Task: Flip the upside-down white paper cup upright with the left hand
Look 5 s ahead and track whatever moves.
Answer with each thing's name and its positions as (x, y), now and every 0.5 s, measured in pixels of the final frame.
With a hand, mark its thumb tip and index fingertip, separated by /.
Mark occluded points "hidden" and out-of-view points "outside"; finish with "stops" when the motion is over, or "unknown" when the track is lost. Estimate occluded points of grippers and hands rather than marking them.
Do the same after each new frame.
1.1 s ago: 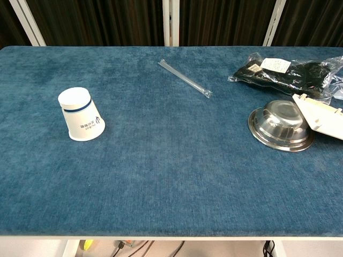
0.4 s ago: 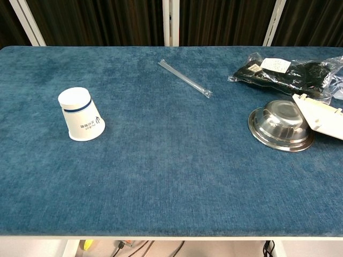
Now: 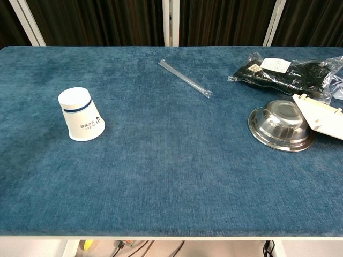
white paper cup: (81, 114) (81, 114) (81, 114) (86, 111) (101, 101) (96, 93) (97, 99) (97, 105) stops
left robot hand: outside (23, 124)/(81, 66) (65, 135)/(110, 94) (72, 131)/(102, 102) (96, 118)/(112, 92) (99, 104)/(103, 80) (99, 110)/(104, 85) (92, 112)/(104, 77) (80, 120)/(109, 66) (88, 136)/(122, 88) (102, 129)/(128, 86)

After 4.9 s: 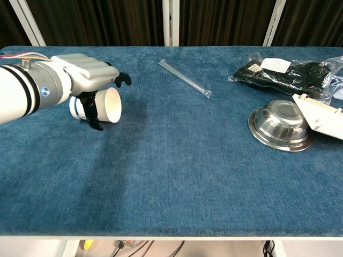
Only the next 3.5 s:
white paper cup: (97, 105) (98, 104) (101, 95) (100, 75) (84, 74) (84, 86) stops
left robot hand: (102, 129)/(129, 84) (108, 124)/(125, 94) (114, 107)/(122, 84) (112, 75)/(111, 55) (93, 71)/(91, 51) (92, 83)/(88, 62) (88, 81)/(84, 48) (71, 60)/(65, 10)

